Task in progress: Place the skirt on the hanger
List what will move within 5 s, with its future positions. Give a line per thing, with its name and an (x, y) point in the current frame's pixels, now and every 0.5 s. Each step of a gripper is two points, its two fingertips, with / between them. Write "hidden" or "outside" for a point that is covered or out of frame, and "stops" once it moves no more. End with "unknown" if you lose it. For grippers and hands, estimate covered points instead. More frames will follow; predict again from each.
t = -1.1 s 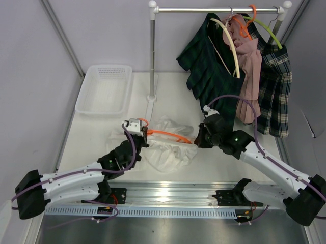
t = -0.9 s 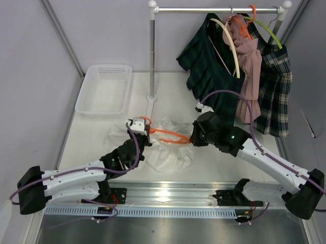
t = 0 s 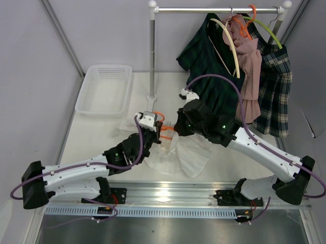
white pleated skirt: (174, 149) (180, 153) (185, 159) (185, 162) (184, 162) (184, 162) (186, 162) (188, 162) (189, 163) (192, 163) (197, 161)
orange plastic hanger: (163, 129) (167, 129) (171, 132) (173, 133) (174, 133) (174, 134) (173, 134) (172, 134) (174, 135) (178, 135) (181, 131)
robot's left gripper: (162, 122)/(162, 122) (168, 122)/(168, 122) (174, 125)/(174, 125) (175, 125)/(175, 125) (175, 126)/(175, 126) (171, 124)/(175, 127) (165, 119)/(174, 124) (163, 118)/(172, 125) (158, 116)/(168, 126) (154, 115)/(165, 123) (161, 117)/(163, 119)
robot's right gripper: (175, 128)/(175, 128) (177, 132)/(177, 132) (176, 135)/(183, 130) (177, 140)/(182, 136) (178, 139)/(180, 137) (180, 139)/(180, 139) (180, 136)/(181, 136) (180, 137)/(180, 136) (182, 140)/(183, 139) (186, 139)/(186, 139) (189, 138)/(190, 138)

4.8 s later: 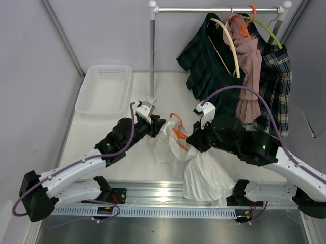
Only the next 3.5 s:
white pleated skirt: (195, 163) (201, 157) (209, 116) (214, 78) (208, 64) (204, 66) (202, 67) (200, 68)
orange plastic hanger: (180, 134) (184, 126) (202, 79) (213, 39) (212, 24) (209, 25) (206, 27) (205, 27)
dark green plaid skirt: (212, 70) (212, 70) (213, 71) (214, 77) (216, 78) stops
robot's left gripper: (160, 117)/(165, 120) (151, 107)/(164, 112) (143, 96)/(156, 100) (137, 101)/(149, 106) (139, 104)/(151, 109) stops
robot's right gripper: (188, 139)/(188, 138) (194, 129)/(194, 129) (209, 85)/(209, 85) (216, 48)/(217, 48) (216, 29)/(217, 29) (211, 33)/(211, 33) (209, 34)/(213, 38) (215, 36)/(228, 47)

